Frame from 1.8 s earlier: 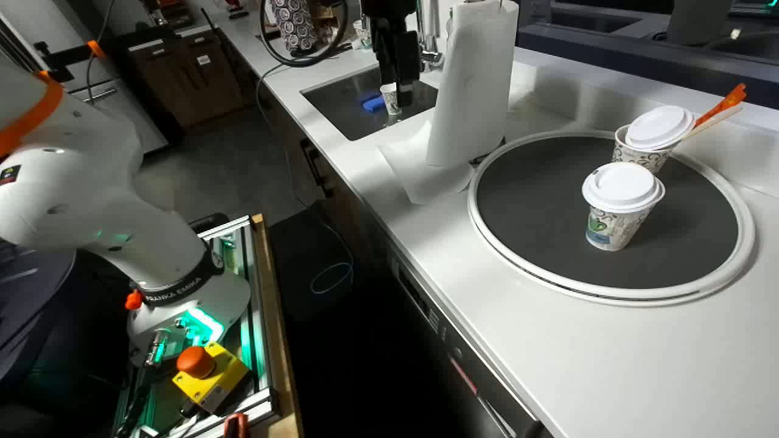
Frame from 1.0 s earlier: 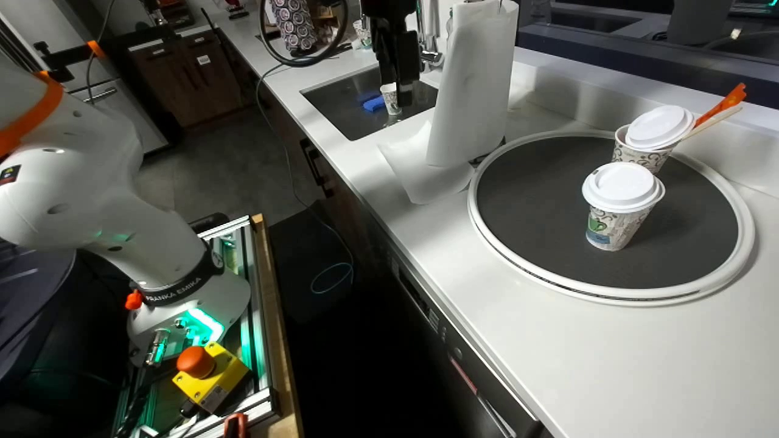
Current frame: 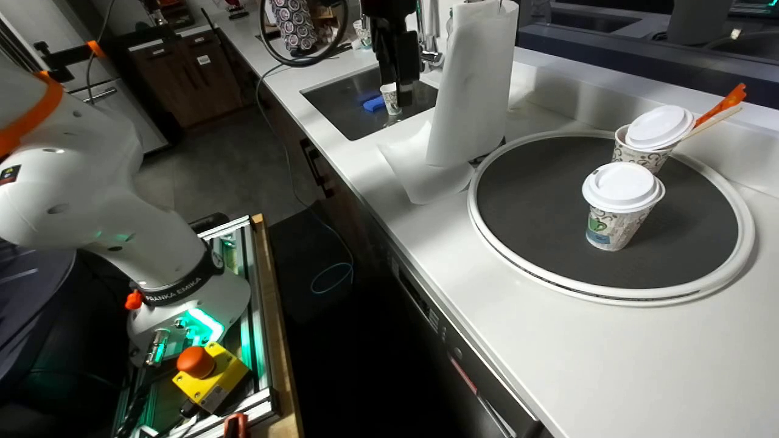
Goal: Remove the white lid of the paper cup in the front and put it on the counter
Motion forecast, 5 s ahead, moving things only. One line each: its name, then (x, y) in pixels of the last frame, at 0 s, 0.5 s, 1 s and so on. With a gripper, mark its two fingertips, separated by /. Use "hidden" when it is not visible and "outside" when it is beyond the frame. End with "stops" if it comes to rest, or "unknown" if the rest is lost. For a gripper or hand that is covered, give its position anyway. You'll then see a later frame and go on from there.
gripper: (405, 106)/(388, 86) (434, 96)/(422, 80) (536, 93)/(508, 99) (570, 110)/(535, 118) (606, 142)/(551, 140) (602, 128)/(546, 128) (580, 156)/(526, 156) (598, 161)/(539, 161) (597, 160)/(538, 161) (599, 164)/(541, 161) (609, 179)/(559, 172)

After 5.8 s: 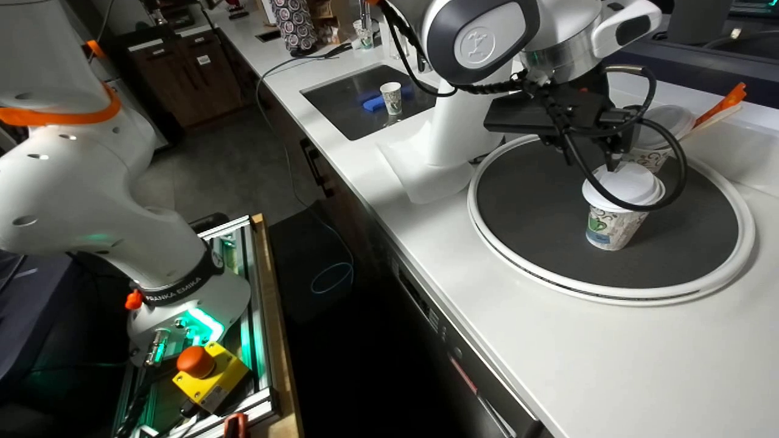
white plastic cup lid: (622, 185) (619, 182) (616, 176) (618, 153) (555, 149) (463, 173) (455, 201) (459, 210) (454, 230) (447, 237) (447, 237)
gripper: (612, 167)/(573, 163) (605, 170)/(574, 166) (590, 174)/(585, 173) (600, 150)/(595, 150) (530, 104)/(526, 104) (442, 154)/(438, 153) (442, 191)/(439, 189) (452, 195)/(450, 193) (459, 210)/(447, 193) (510, 170)/(482, 143) (518, 164)/(489, 137)

